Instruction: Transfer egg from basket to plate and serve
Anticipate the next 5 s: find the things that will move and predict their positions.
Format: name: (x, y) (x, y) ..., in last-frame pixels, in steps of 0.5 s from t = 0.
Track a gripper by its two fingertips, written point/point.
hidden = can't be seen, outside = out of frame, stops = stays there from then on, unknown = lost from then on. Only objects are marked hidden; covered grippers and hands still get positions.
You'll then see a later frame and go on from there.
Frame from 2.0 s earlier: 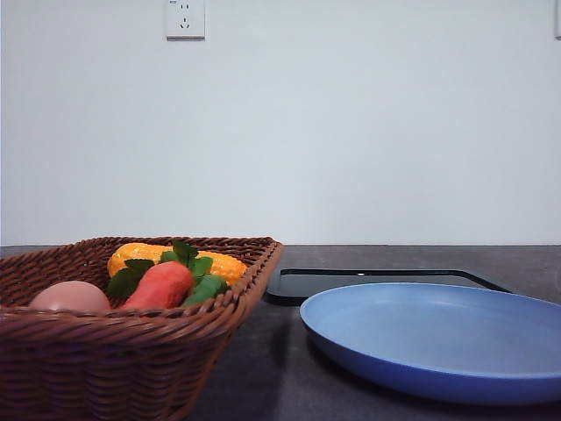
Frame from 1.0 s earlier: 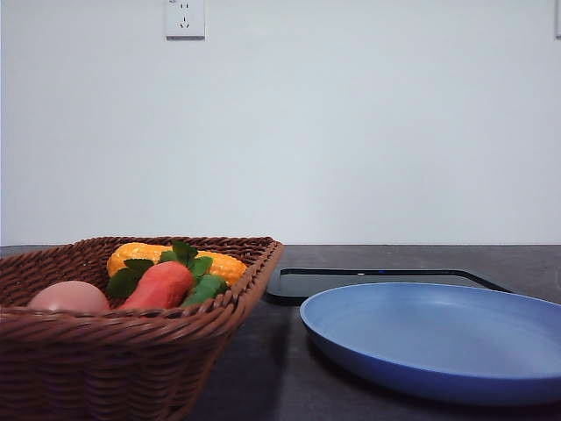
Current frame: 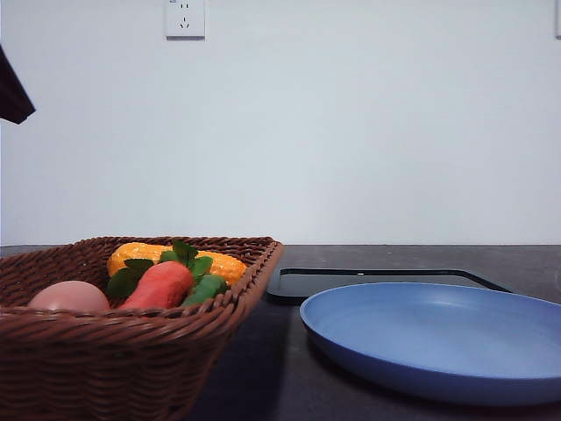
brown egg: (69, 309) (69, 309) (69, 309) (69, 309) (69, 309) (69, 309) (73, 278) (76, 248) (270, 77) (390, 136) (392, 205)
blue plate: (454, 342) (454, 342) (454, 317) (452, 255) (473, 205) (473, 205) (468, 200) (463, 196) (445, 208) (428, 225) (427, 234)
robot's left gripper: (29, 121)/(41, 109) (26, 127)/(53, 101) (27, 126)/(53, 101) (30, 133)/(69, 93) (31, 195)/(85, 169) (53, 304)/(112, 293) (61, 332)/(84, 328) (81, 266)/(97, 263) (276, 91)/(289, 82) (394, 145)/(412, 136) (394, 216)/(417, 210)
robot's right gripper: outside (548, 299)/outside (545, 324)/(545, 324) (548, 245)/(548, 245) outside outside outside outside (548, 198)/(548, 198) (533, 216)/(533, 216) (533, 216)/(533, 216)

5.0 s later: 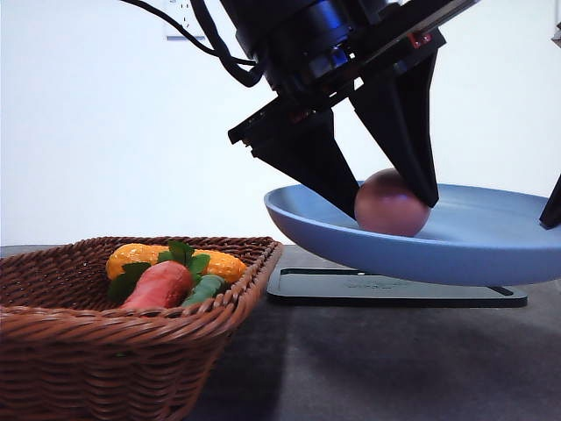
brown egg: (392, 205) (403, 223) (415, 240) (425, 256) (431, 264) (453, 269) (446, 268) (448, 269) (450, 269) (452, 269) (447, 269)
blue plate: (427, 234) (429, 245) (431, 255) (429, 265) (412, 271) (406, 274) stops
robot's left gripper: (394, 216)/(417, 210) (364, 227)/(433, 210) (297, 66)/(357, 16) outside outside outside outside (97, 77)/(97, 77) (96, 88)/(96, 88) (52, 153)/(52, 153) (39, 150)/(39, 150)
robot's right gripper: (533, 216)/(533, 216) (544, 227)/(544, 227) (559, 290)/(559, 290) (498, 254)/(498, 254) (474, 267)/(474, 267) (466, 267)/(487, 278) (483, 183)/(498, 191) (491, 105)/(491, 105) (547, 117)/(547, 117) (548, 106)/(548, 106) (545, 99)/(545, 99)

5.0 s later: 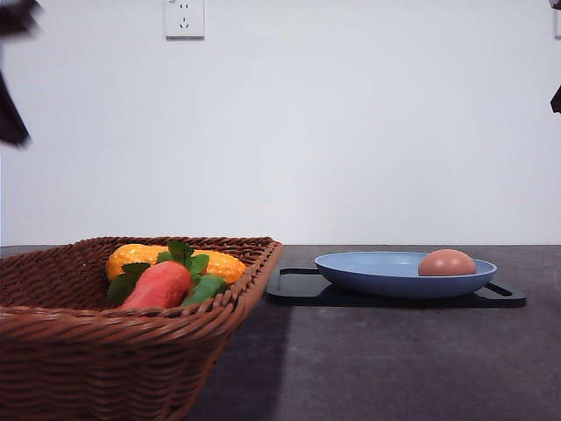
robot's left gripper: (39, 150)/(39, 150) outside outside outside stops
robot's right gripper: (545, 99)/(545, 99) (545, 99)/(545, 99) (545, 99)/(545, 99) (545, 98)/(545, 98) (545, 98)/(545, 98) outside outside outside stops

